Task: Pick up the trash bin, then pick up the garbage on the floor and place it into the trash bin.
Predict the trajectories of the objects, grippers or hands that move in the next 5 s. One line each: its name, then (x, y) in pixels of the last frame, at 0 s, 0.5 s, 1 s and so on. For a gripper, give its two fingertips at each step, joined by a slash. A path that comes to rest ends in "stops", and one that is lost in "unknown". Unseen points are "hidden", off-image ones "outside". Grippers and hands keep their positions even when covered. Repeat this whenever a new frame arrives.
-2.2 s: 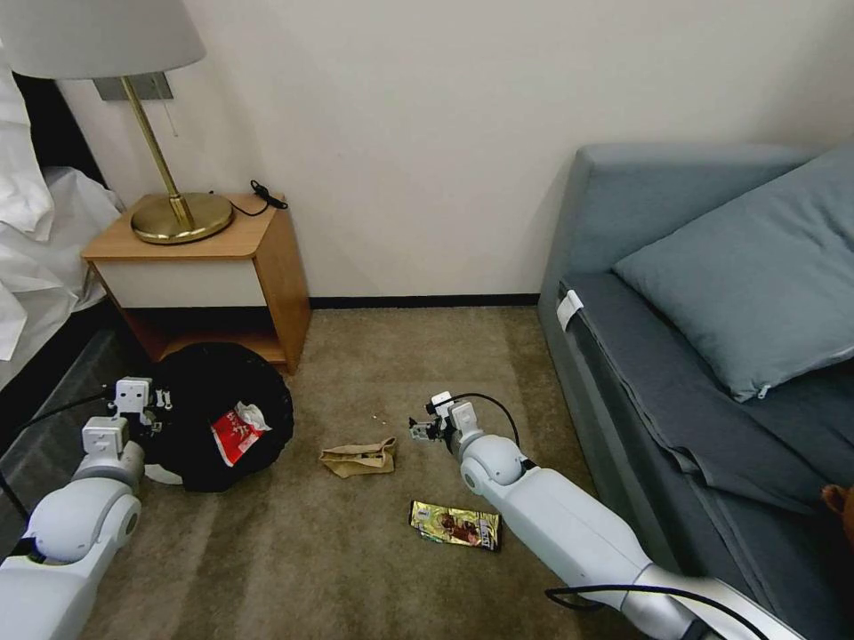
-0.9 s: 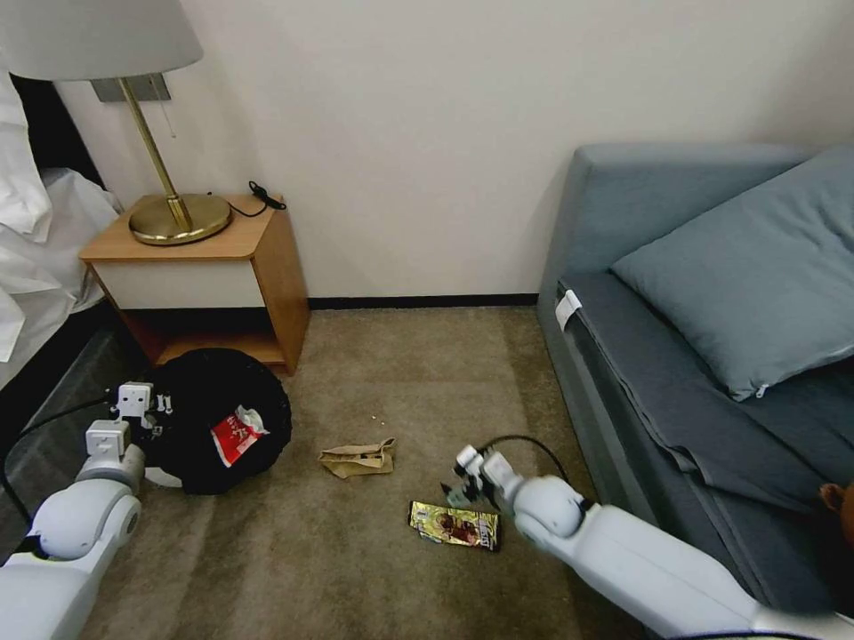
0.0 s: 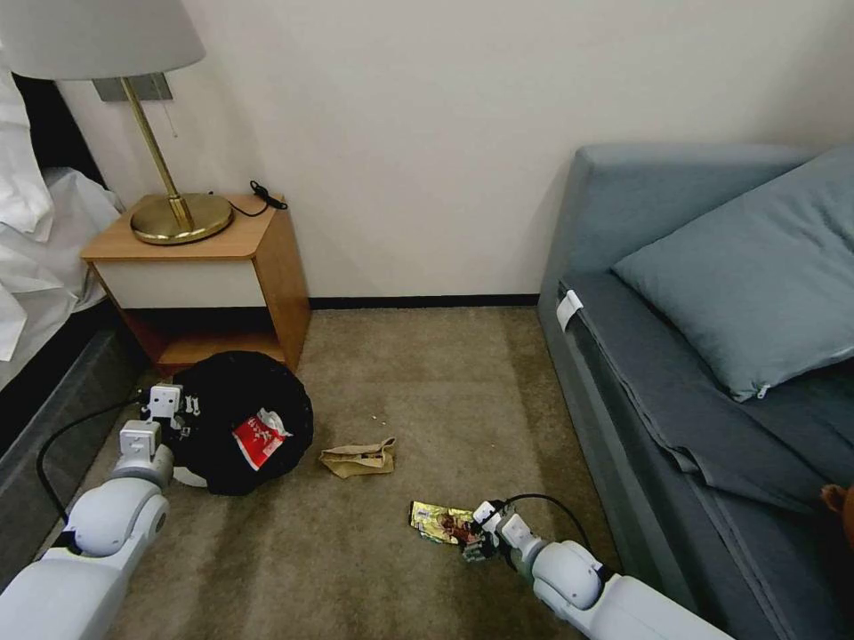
trash bin with black liner: (239, 423) (232, 427) (229, 428) (226, 429) (222, 428) (226, 430) (246, 425) (276, 413) (277, 411) (276, 411) (255, 407)
yellow snack wrapper: (455, 525) (455, 525) (454, 525) (453, 524) (459, 525) (468, 503) (448, 420) (376, 324) (304, 346) (277, 375) (270, 389)
red and white wrapper: (262, 439) (255, 443) (252, 443) (249, 444) (246, 443) (247, 444) (265, 442) (294, 432) (296, 431) (291, 434) (271, 430)
robot's left gripper: (189, 384)/(192, 384) (183, 389)/(186, 389) (175, 394)/(178, 395) (174, 391)/(177, 391) (172, 392)/(175, 392) (173, 391)/(176, 391) (197, 387)/(200, 387) (226, 375)/(229, 375) (224, 368)/(226, 369) (230, 373)/(233, 374) (210, 374)/(213, 374)
robot's right gripper: (488, 502)/(457, 537) (489, 511)/(457, 545) (479, 521)/(453, 548) (476, 525)/(455, 547) (473, 530)/(466, 537) (478, 519)/(478, 519) (459, 422)/(459, 422) (362, 345)/(362, 345) (288, 373)/(287, 373) (286, 393)/(276, 398) (301, 386)/(265, 406)

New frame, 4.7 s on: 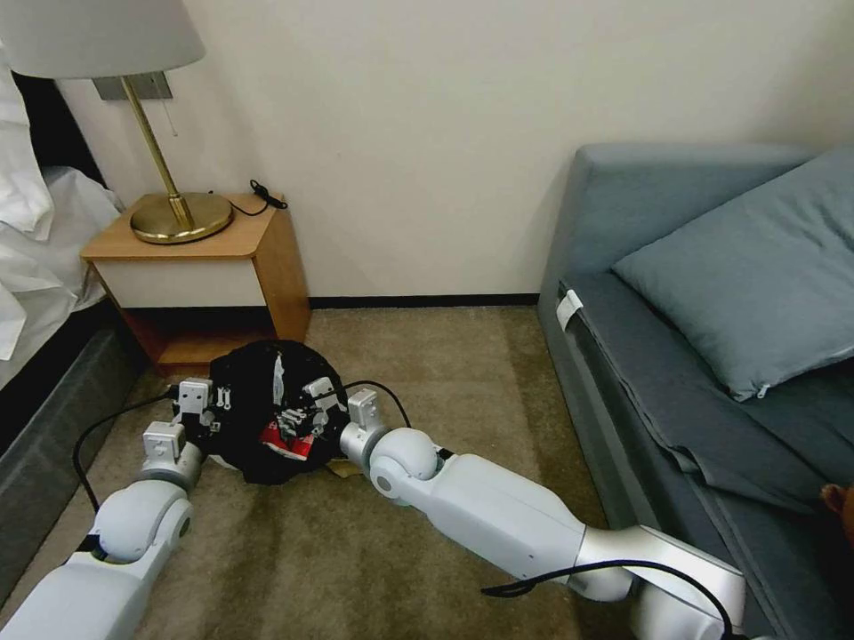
trash bin with black liner: (275, 411) (242, 405) (222, 410) (201, 413) (197, 415) (200, 415) (197, 415) (194, 416) (191, 416) (201, 412) (226, 406)
yellow snack wrapper: (279, 389) (264, 388) (242, 393) (223, 395) (218, 397) (223, 396) (220, 397) (217, 399) (213, 400) (220, 399) (238, 401)
crumpled brown paper bag: (359, 459) (359, 459) (359, 459) (359, 459) (359, 459) (358, 460) (362, 453) (366, 446) (370, 439) (365, 381) (339, 322)
red and white wrapper: (288, 436) (260, 427) (241, 429) (220, 433) (217, 436) (220, 436) (217, 437) (215, 439) (212, 440) (219, 440) (242, 433)
robot's left gripper: (226, 373)/(229, 374) (190, 371)/(193, 371) (162, 377)/(165, 377) (137, 379)/(140, 379) (134, 381)/(137, 380) (133, 380)/(137, 380) (135, 384)/(138, 384) (129, 382)/(133, 382) (123, 384)/(126, 384) (131, 381)/(135, 381) (164, 370)/(167, 370)
robot's right gripper: (292, 394)/(272, 404) (323, 377)/(279, 404) (380, 382)/(347, 413) (373, 411)/(349, 449) (367, 435)/(347, 475) (370, 442)/(351, 482) (400, 447)/(383, 485) (398, 456)/(389, 474) (374, 456)/(374, 456) (367, 401)/(367, 402) (310, 322)/(310, 322)

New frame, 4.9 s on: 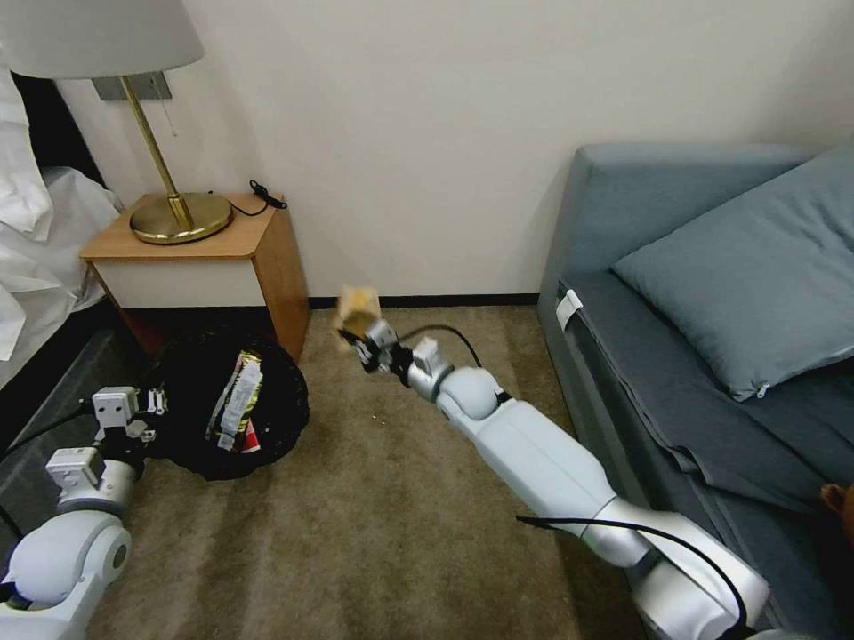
trash bin with black liner: (224, 407) (233, 405) (244, 405) (249, 409) (248, 409) (262, 409) (225, 414) (205, 426) (200, 436) stops
yellow snack wrapper: (236, 400) (246, 404) (262, 398) (267, 402) (266, 406) (282, 408) (242, 404) (208, 429) (200, 443) hidden hidden
crumpled brown paper bag: (356, 317) (268, 340) (252, 378) (256, 394) (278, 422) (292, 433) (243, 427) (195, 446) (186, 449) hidden hidden
red and white wrapper: (240, 433) (248, 433) hidden hidden hidden hidden hidden (231, 433) (224, 437) stops
robot's left gripper: (159, 371)/(163, 371) (166, 375)/(169, 375) (183, 378)/(186, 377) (187, 379)/(190, 379) (182, 385)/(185, 384) (199, 393)/(202, 392) (154, 414)/(156, 412) (136, 439)/(138, 437) (135, 448)/(146, 435) (105, 468)/(144, 435) (62, 438)/(135, 415)
robot's right gripper: (332, 324)/(332, 325) (245, 368)/(245, 369) (234, 410)/(229, 415) (262, 400)/(238, 428) (275, 347)/(239, 393) (278, 318)/(238, 360) (367, 240)/(321, 265) (403, 285)/(360, 308) (411, 295)/(368, 318) (418, 294)/(374, 315) (456, 305)/(410, 314)

